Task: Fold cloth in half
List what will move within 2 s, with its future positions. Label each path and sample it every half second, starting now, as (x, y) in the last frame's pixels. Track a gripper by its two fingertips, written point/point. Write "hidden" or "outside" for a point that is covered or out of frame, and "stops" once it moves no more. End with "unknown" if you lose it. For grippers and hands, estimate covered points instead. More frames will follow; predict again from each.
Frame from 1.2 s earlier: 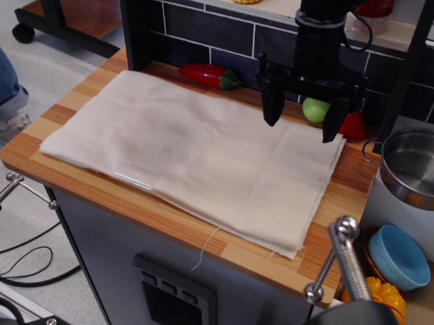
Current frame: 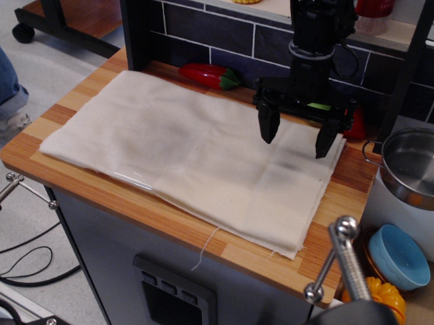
white cloth: (195, 156) (196, 156) (196, 156) (194, 153) (186, 132)
black robot gripper: (268, 142)/(319, 157) (275, 156)/(315, 168) (282, 169)/(310, 178) (282, 157)/(300, 162) (256, 92)/(270, 96)

